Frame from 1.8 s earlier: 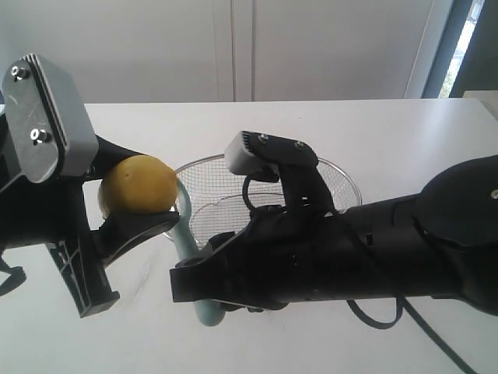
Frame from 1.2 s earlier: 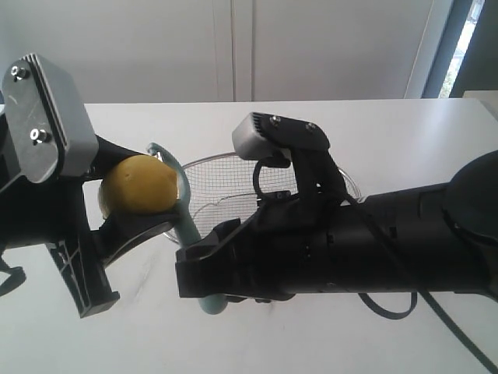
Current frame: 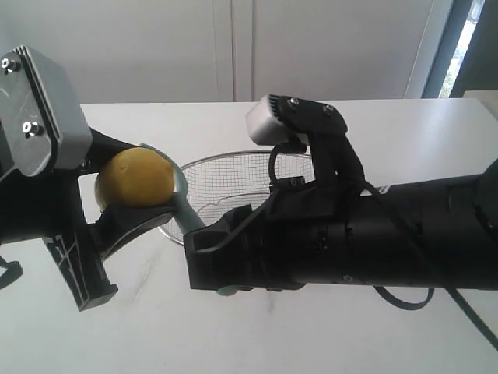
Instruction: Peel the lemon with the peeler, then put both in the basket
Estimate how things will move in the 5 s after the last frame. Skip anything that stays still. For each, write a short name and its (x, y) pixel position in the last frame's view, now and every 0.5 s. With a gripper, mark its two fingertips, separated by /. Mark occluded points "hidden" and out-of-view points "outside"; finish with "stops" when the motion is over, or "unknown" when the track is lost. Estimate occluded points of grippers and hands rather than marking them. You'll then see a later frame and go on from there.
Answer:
yellow lemon: (135, 180) (136, 184) (136, 184) (136, 184) (136, 184) (136, 184) (136, 184) (136, 184) (136, 184) (137, 185) (142, 190)
teal peeler: (190, 219) (205, 203) (226, 141) (263, 202) (259, 252) (220, 260) (214, 238) (217, 214) (248, 142) (287, 76) (291, 75)
robot's right gripper: (184, 248)/(207, 241) (204, 235)/(227, 229) (227, 182)/(251, 175) (305, 214)/(326, 208) (260, 289)/(282, 284) (214, 281)/(237, 277) (210, 265)/(233, 260) (213, 245)/(237, 241) (236, 192)/(260, 188) (292, 117)/(315, 113) (346, 83)/(367, 70)

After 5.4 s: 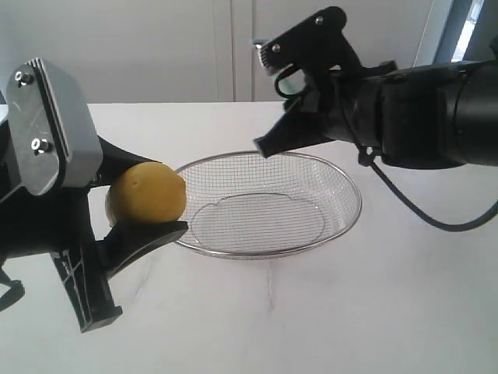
yellow lemon: (146, 195) (148, 197) (149, 198) (150, 199) (150, 199) (155, 194) (181, 169) (203, 158) (213, 182) (215, 206) (216, 207)
teal peeler: (286, 86) (283, 135) (279, 185) (276, 216) (272, 218) stops
robot's left gripper: (154, 169)/(184, 228) (154, 169)/(184, 228) (159, 172)/(188, 233) (159, 172)/(188, 233) (159, 173)/(188, 233) (159, 174)/(189, 235) (160, 174)/(189, 234) (225, 127)/(258, 148) (204, 193)/(233, 212) (203, 192)/(240, 214) (173, 101)/(206, 114)
robot's right gripper: (295, 114)/(313, 103) (304, 172)/(319, 165) (285, 219)/(300, 214) (271, 237)/(287, 233) (264, 229)/(290, 223) (282, 152)/(303, 146) (405, 134)/(410, 131) (438, 96)/(443, 93) (439, 90)/(445, 87) stops

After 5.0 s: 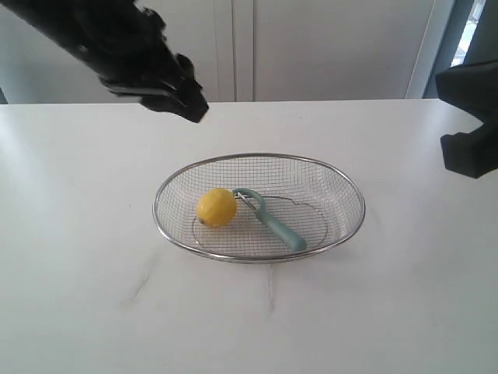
robot's left gripper: (173, 101)/(206, 114) outside outside outside outside outside outside outside outside outside outside

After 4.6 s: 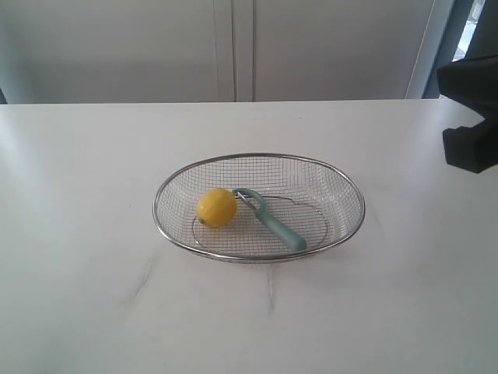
robot's right gripper: (441, 81)/(447, 78) (441, 81)/(447, 78) (441, 81)/(447, 78) outside outside outside outside outside outside outside outside

